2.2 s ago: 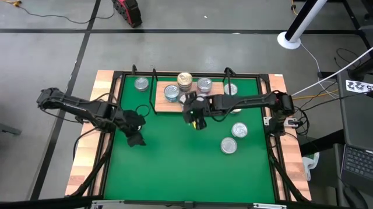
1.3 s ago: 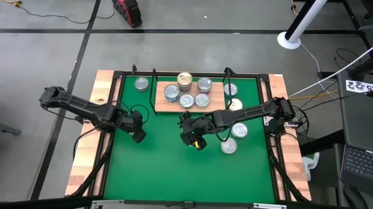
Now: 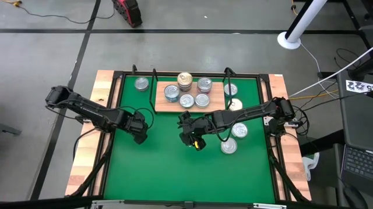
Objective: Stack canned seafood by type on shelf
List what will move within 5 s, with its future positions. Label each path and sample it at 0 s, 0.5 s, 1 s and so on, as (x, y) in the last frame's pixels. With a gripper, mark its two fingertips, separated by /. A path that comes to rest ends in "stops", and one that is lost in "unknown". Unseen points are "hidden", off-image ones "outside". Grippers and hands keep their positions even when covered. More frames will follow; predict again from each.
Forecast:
blue-labelled can: hidden hidden hidden (154, 134) (160, 139) (162, 140) (165, 139) (172, 135) (174, 114) (171, 94) (169, 90)
robot's left gripper: (136, 129)/(138, 132) (137, 131)/(138, 131) (146, 134)/(146, 134) (157, 139)/(157, 139) (160, 140)/(160, 140) (162, 140)/(162, 140) stops
robot's right gripper: (185, 139)/(179, 128) (185, 139)/(179, 128) (180, 140)/(174, 129) (172, 143)/(166, 133) (168, 142)/(162, 133) (167, 142)/(163, 134) (168, 139)/(166, 135) (177, 135)/(174, 132) (180, 115)/(178, 111) (175, 93)/(174, 88) (173, 89)/(173, 84)

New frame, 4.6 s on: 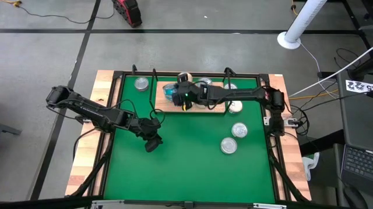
robot's left gripper: (162, 140)/(163, 143) (162, 140)/(163, 143) (162, 140)/(163, 143) (162, 140)/(163, 143) (162, 140)/(163, 143) (162, 140)/(163, 143) (162, 140)/(163, 143) (166, 139)/(166, 142) (174, 136)/(173, 140) (180, 139)/(179, 144) (180, 140)/(179, 145)
robot's right gripper: (175, 91)/(174, 86) (174, 89)/(173, 84) (174, 89)/(173, 84) (175, 91)/(174, 83) (178, 94)/(176, 86) (177, 91)/(175, 83) (182, 93)/(178, 85) (188, 93)/(185, 84) (211, 126)/(210, 115) (229, 155)/(228, 144) (233, 158)/(232, 148)

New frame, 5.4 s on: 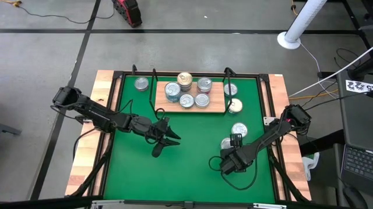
silver can: (228, 146) (228, 144) (226, 142) (222, 142) (215, 141) (210, 140) (207, 141) hidden hidden hidden (206, 129)
robot's left gripper: (181, 139)/(180, 144) (181, 139)/(180, 143) (188, 139)/(187, 144) (203, 146)/(202, 151) (205, 146)/(203, 153) (205, 144)/(201, 152) (203, 142)/(199, 150) (203, 141)/(199, 149) (202, 141)/(200, 145) (202, 142)/(201, 146) (207, 128)/(207, 133)
robot's right gripper: (236, 155)/(234, 146) (233, 153)/(233, 147) (228, 149)/(228, 149) (224, 149)/(224, 149) (214, 149)/(214, 149) (208, 146)/(208, 146) (203, 148)/(203, 148) (199, 145)/(199, 145) (200, 145)/(200, 144) (206, 144)/(207, 138) (217, 131)/(218, 125)

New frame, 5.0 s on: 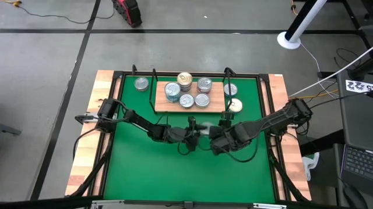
silver can: (206, 129) (205, 117) (204, 106) (204, 99) stops
robot's left gripper: (207, 128)/(207, 133) (209, 104)/(209, 108) (205, 98)/(205, 103) (204, 96)/(205, 101) (203, 95)/(204, 101) (203, 95)/(205, 103) (204, 97)/(207, 105) (208, 102)/(210, 110) (210, 119)/(211, 129) (208, 124)/(209, 134) (208, 124)/(209, 134)
robot's right gripper: (217, 131)/(218, 125) (223, 127)/(224, 121) (225, 127)/(226, 121) (224, 128)/(225, 122) (225, 129)/(226, 123) (225, 130)/(226, 124) (226, 132)/(227, 126) (233, 132)/(233, 126) (234, 139)/(235, 134) (237, 139)/(238, 134) (236, 137)/(237, 133)

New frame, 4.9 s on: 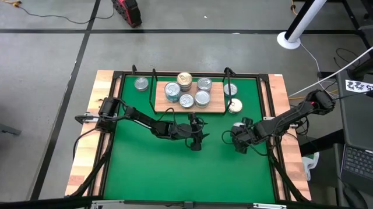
silver can: (240, 130) (238, 128) (232, 130) (227, 133) (221, 135) (216, 138) (215, 139) (215, 139) (214, 140) (209, 137) (194, 113)
robot's left gripper: (208, 124)/(209, 134) (208, 124)/(209, 134) (208, 124)/(209, 134) (210, 131)/(209, 141) (210, 139)/(207, 147) (211, 138)/(208, 146) (215, 140)/(211, 147) (215, 137)/(211, 144) (213, 139)/(212, 143) (210, 137)/(208, 142) (194, 113)/(194, 118)
robot's right gripper: (236, 138)/(238, 133) (236, 133)/(236, 133) (231, 136)/(231, 136) (220, 142)/(220, 142) (216, 142)/(216, 142) (216, 142)/(216, 142) (216, 142)/(216, 142) (215, 143)/(215, 143) (214, 144)/(215, 142) (222, 147)/(222, 141) (226, 146)/(225, 141)

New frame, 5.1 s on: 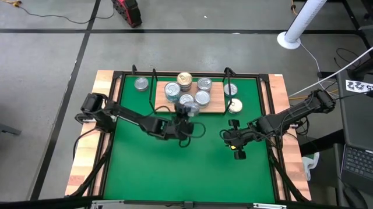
silver can: (191, 109) (189, 103) (187, 98) stops
robot's left gripper: (191, 109)/(191, 113) (185, 97)/(186, 102) (186, 95)/(186, 100) (187, 96)/(187, 103) (187, 95)/(187, 104) (188, 98)/(188, 107) (192, 100)/(192, 109) (197, 112)/(197, 121) (198, 122)/(197, 131) stops
robot's right gripper: (226, 146)/(225, 141) (225, 146)/(225, 141) (225, 146)/(225, 140) (225, 146)/(224, 140) (226, 145)/(225, 140) (226, 145)/(225, 140) (233, 140)/(232, 135) (238, 126)/(238, 121) (240, 118)/(241, 113) (237, 115)/(238, 110) (236, 114)/(236, 109)

